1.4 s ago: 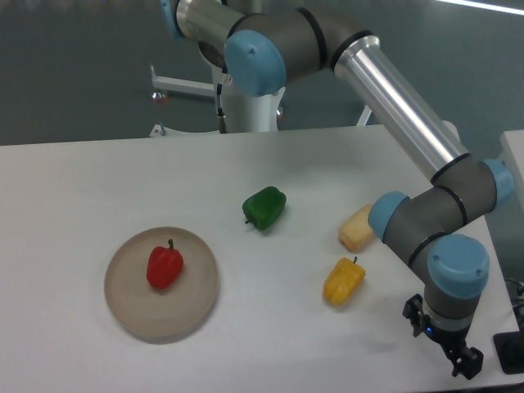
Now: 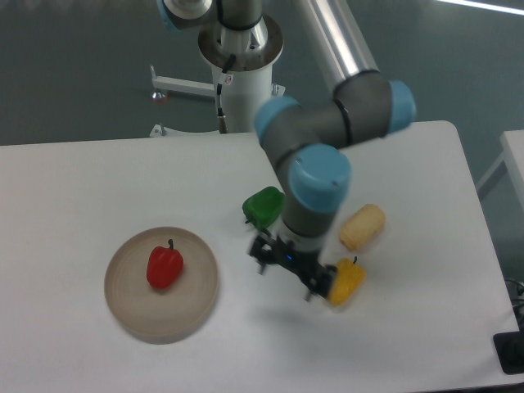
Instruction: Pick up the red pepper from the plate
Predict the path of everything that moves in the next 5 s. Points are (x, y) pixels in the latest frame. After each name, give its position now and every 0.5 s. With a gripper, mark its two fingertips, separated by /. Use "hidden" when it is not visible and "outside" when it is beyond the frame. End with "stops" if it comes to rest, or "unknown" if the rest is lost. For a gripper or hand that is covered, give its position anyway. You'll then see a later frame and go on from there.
red pepper: (165, 267) (165, 267) (165, 267) (165, 267) (165, 267) (165, 267) (165, 269) (165, 269) (165, 267) (213, 256) (289, 256)
gripper: (319, 303)/(277, 277) (228, 247)/(184, 234) (194, 252)/(150, 237) (192, 265)/(150, 251) (186, 270)/(145, 256) (188, 273)/(147, 259) (184, 273)/(151, 261) (179, 274)/(156, 265) (177, 272)/(156, 264) (227, 260)/(207, 249) (301, 262)/(282, 249)

